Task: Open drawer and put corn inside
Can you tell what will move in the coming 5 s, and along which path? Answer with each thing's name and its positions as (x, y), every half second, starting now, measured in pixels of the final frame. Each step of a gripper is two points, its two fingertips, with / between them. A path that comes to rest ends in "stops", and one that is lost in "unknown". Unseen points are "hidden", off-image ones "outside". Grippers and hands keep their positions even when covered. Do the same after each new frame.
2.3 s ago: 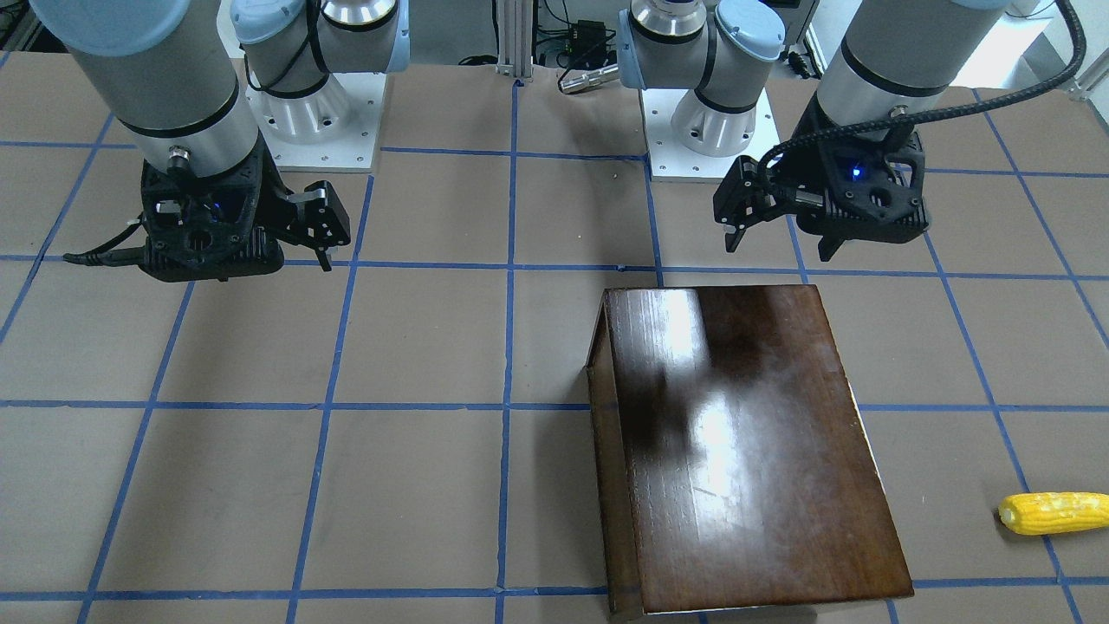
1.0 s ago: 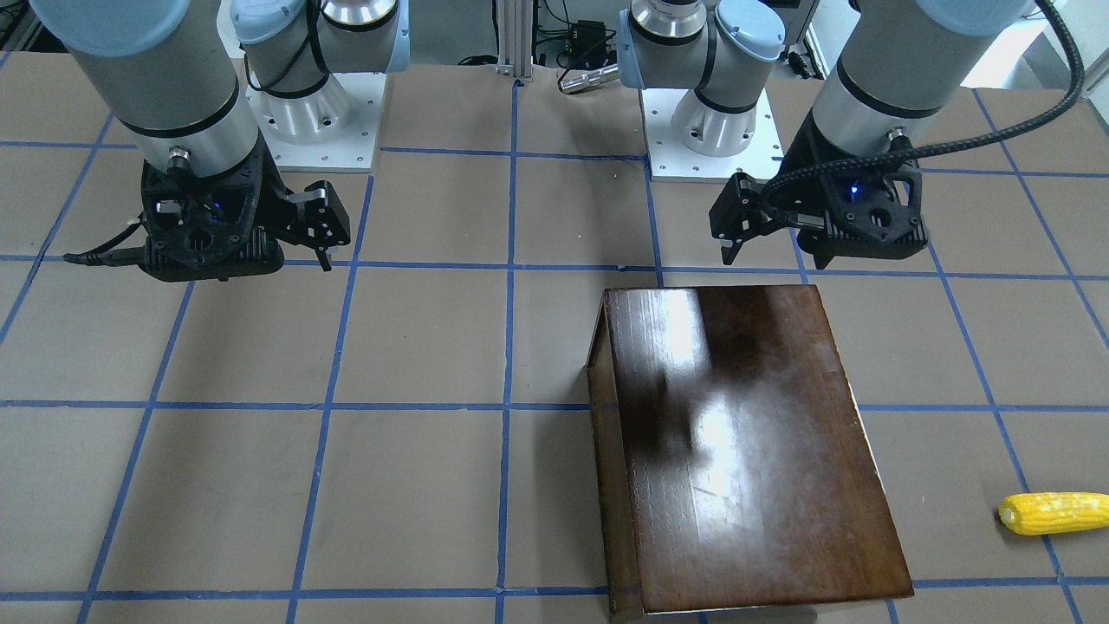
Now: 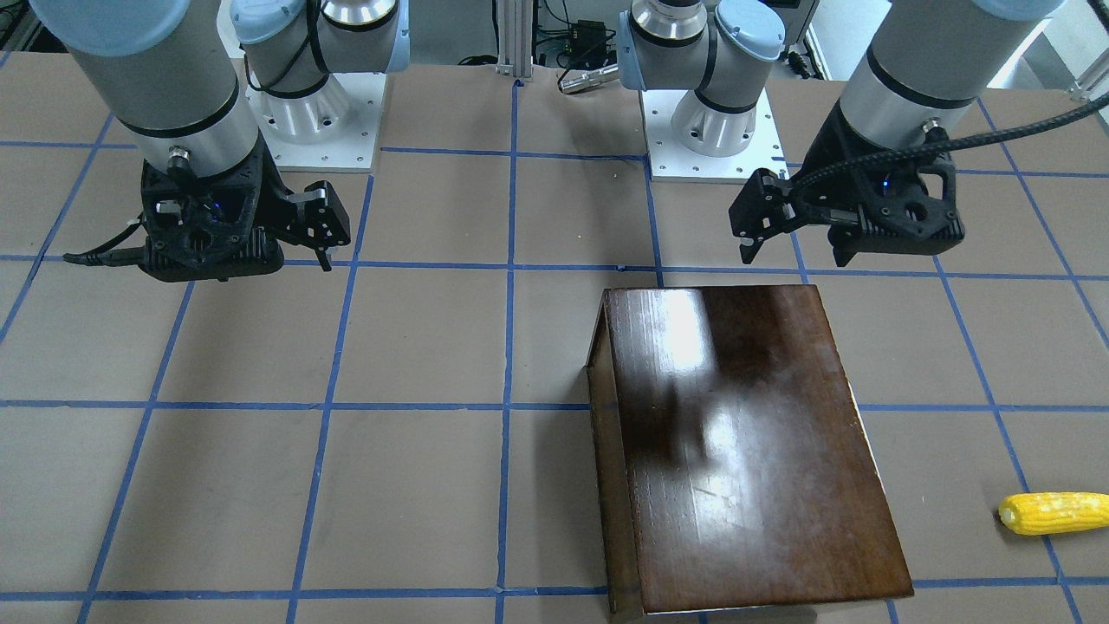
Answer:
robot's left gripper: (829, 260)/(744, 257) (891, 294)/(814, 285) (963, 363)/(898, 349) (964, 410)/(909, 397) (939, 429)/(890, 420) (919, 432)/(871, 424) (911, 433)/(863, 427) (905, 433)/(857, 427) (899, 433)/(852, 427) (893, 436)/(846, 429) (889, 439)/(842, 432)

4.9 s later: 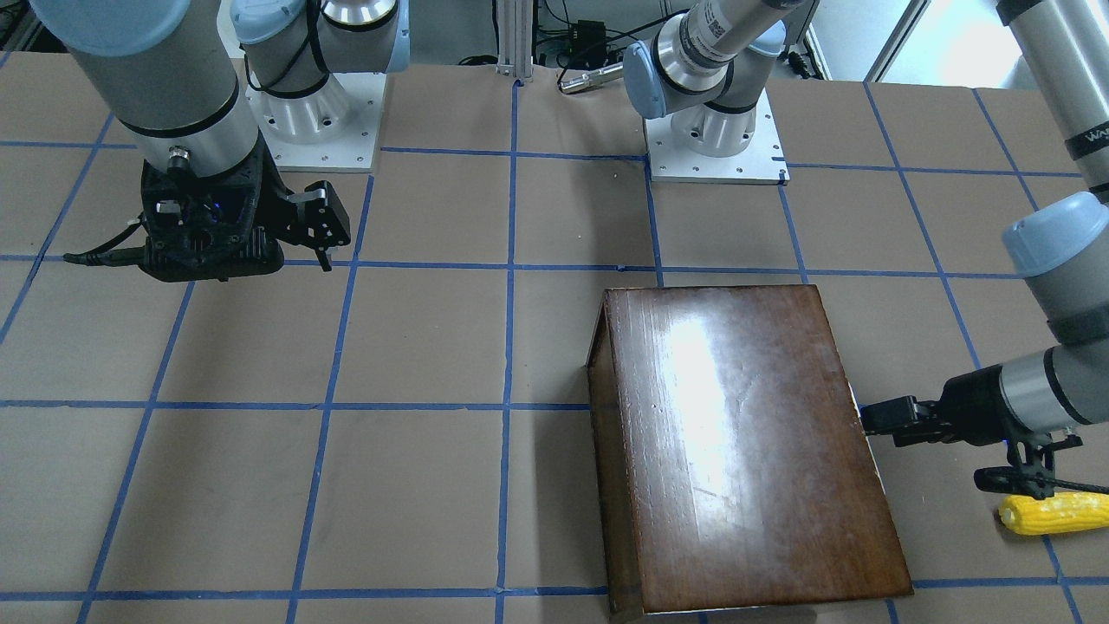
wooden drawer: (749, 440) (752, 440) (755, 440) (760, 440) (769, 440) (780, 440) (794, 440) (808, 440) (822, 440) (838, 440) (851, 440)
robot's left gripper: (889, 438)/(843, 431) (886, 440)/(840, 433) (890, 444)/(843, 436) (902, 452)/(853, 442) (911, 450)/(860, 441) (921, 450)/(869, 442) (930, 448)/(878, 441) (953, 446)/(901, 440) (969, 444)/(917, 439) (986, 439)/(932, 435) (1009, 434)/(956, 432)

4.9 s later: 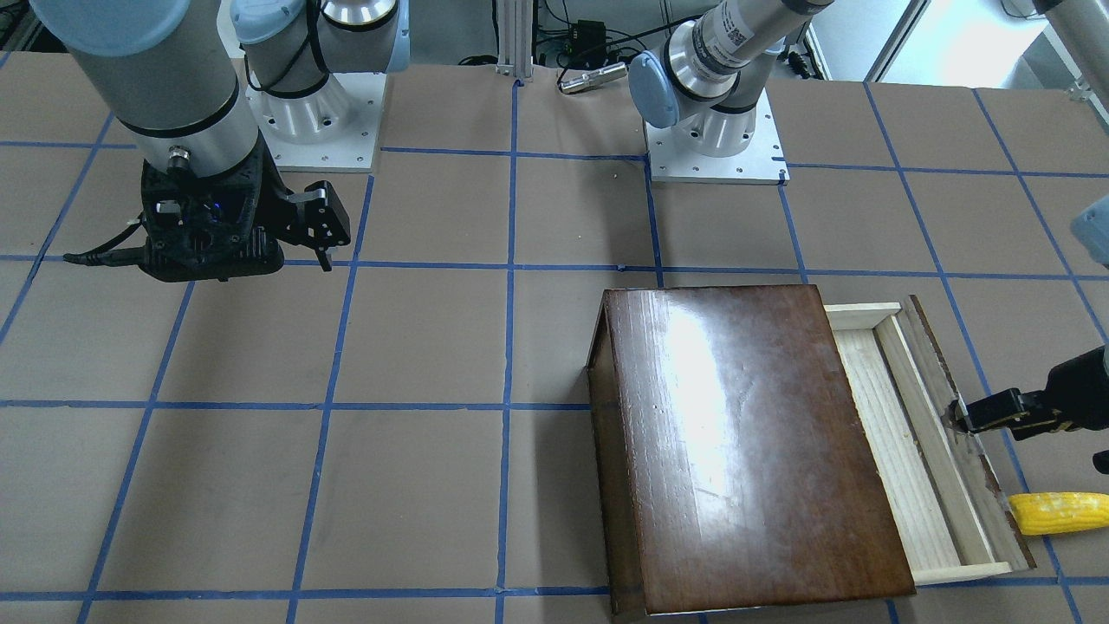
yellow corn cob: (1061, 513) (1061, 513) (1061, 513) (1061, 513) (1061, 513) (1061, 513) (1061, 513) (1061, 513) (1066, 513) (1077, 509) (1096, 495)
robot's left gripper: (1007, 435)/(953, 432) (1016, 434)/(962, 432) (1069, 437)/(1005, 429) outside/(1055, 447) outside/(1067, 461) (1105, 526)/(1056, 464) (1084, 537)/(1052, 471) (1073, 545)/(1046, 483) (1064, 530)/(1051, 500) (1084, 529)/(1069, 499) outside/(1103, 472)

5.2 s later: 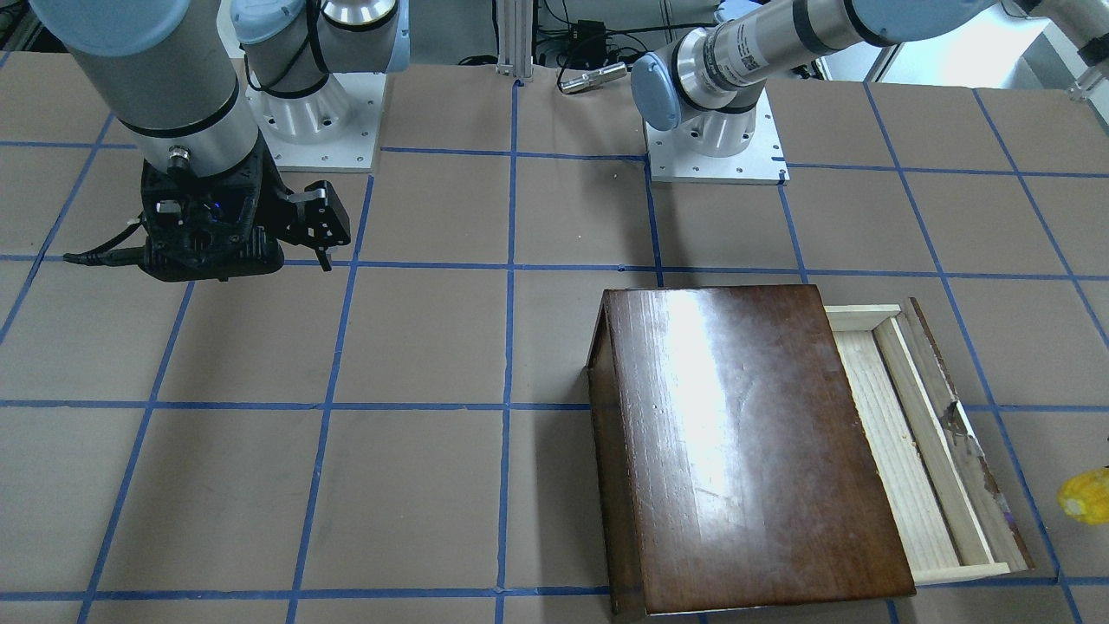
yellow corn cob: (1102, 491) (1044, 471) (986, 451) (941, 437) (928, 436) (915, 435) (906, 435) stops
robot's left gripper: outside/(1107, 465) (1092, 449)/(1067, 436) (1015, 434)/(991, 432) (935, 441)/(915, 443) (927, 441)/(908, 442) (946, 436)/(904, 439) (987, 410)/(912, 413) (945, 340)/(859, 339) (836, 299)/(746, 293) (789, 259)/(704, 250) (797, 260)/(712, 252)

